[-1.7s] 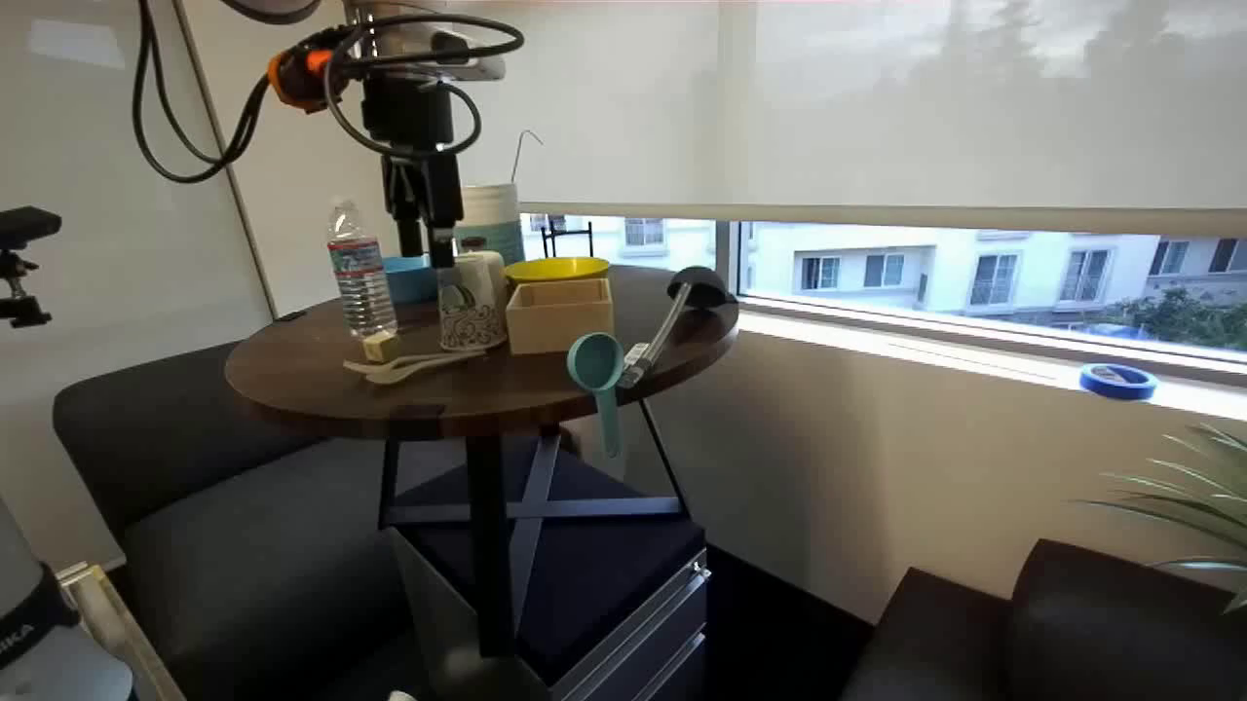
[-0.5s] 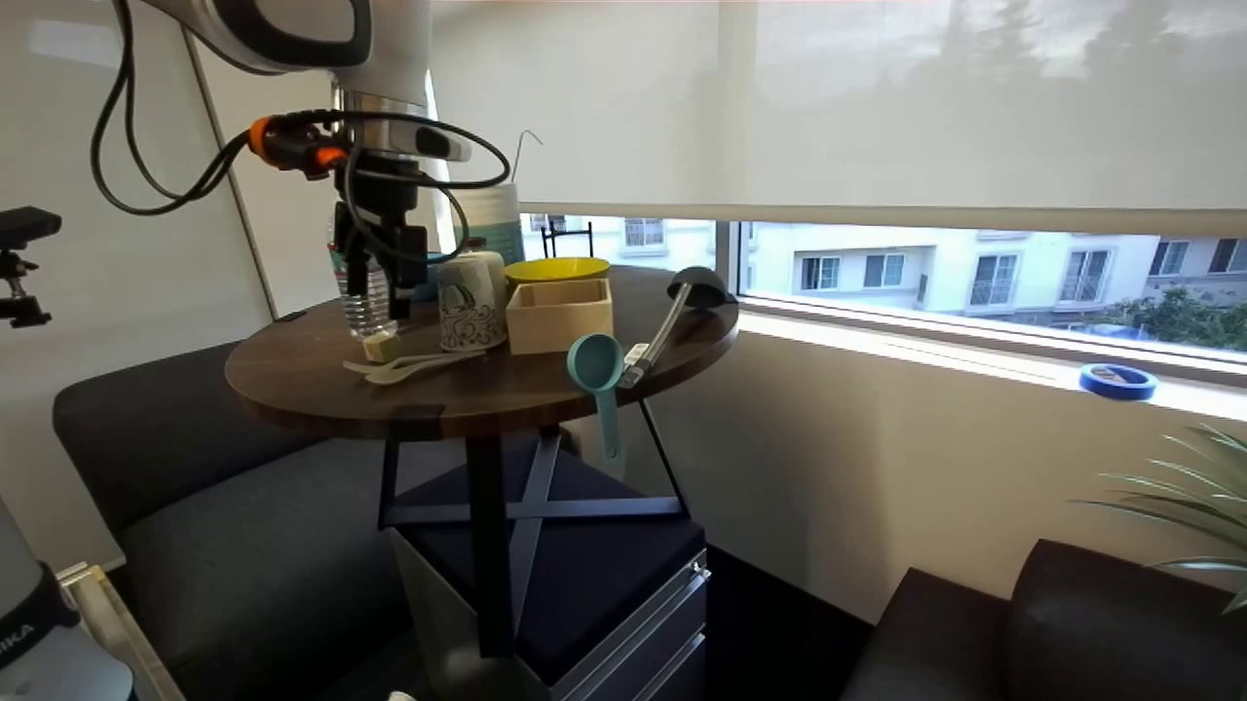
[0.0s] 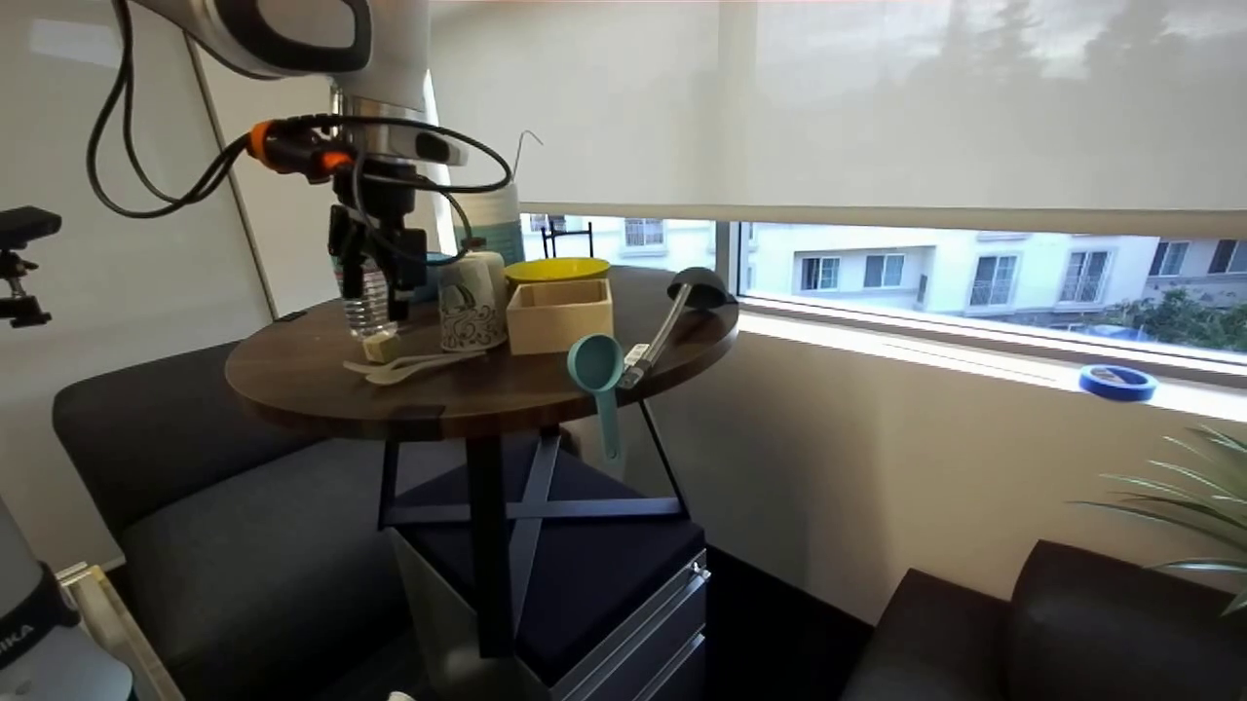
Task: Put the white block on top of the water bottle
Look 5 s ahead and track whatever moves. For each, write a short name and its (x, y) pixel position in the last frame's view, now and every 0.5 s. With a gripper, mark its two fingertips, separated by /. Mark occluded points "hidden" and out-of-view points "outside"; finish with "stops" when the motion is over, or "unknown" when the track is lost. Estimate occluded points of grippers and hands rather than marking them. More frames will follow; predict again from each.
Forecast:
small off-white block: (380, 347) (380, 347) (382, 347) (384, 347) (384, 331) (375, 273) (345, 204) (336, 183) stops
gripper: (397, 319)/(357, 299) (401, 324)/(354, 309) (409, 337)/(358, 324) (405, 351)/(371, 343) (402, 345)/(381, 340) (389, 281)/(367, 277) (361, 207)/(337, 206) (351, 183)/(326, 183) stops

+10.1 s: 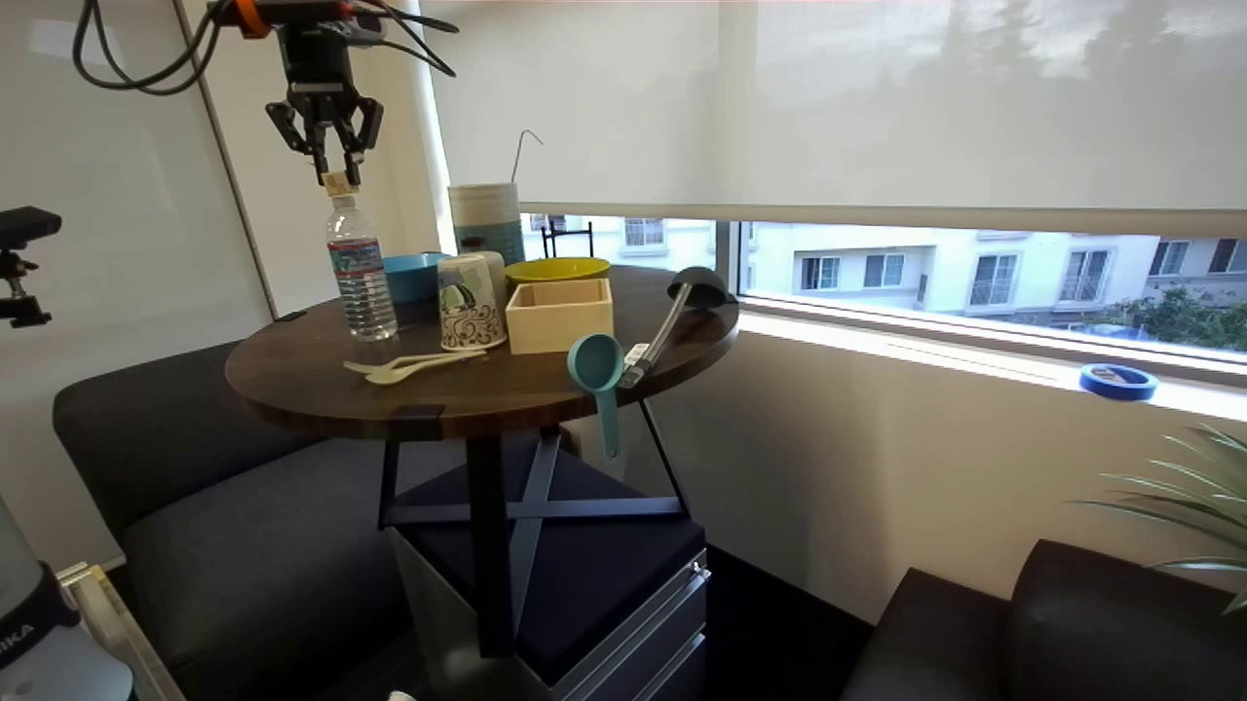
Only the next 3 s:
gripper: (355, 183)/(330, 185) (354, 183)/(329, 185) (354, 183)/(329, 185) (362, 180)/(320, 183) (373, 171)/(308, 176) (364, 139)/(297, 140) (348, 89)/(275, 80)

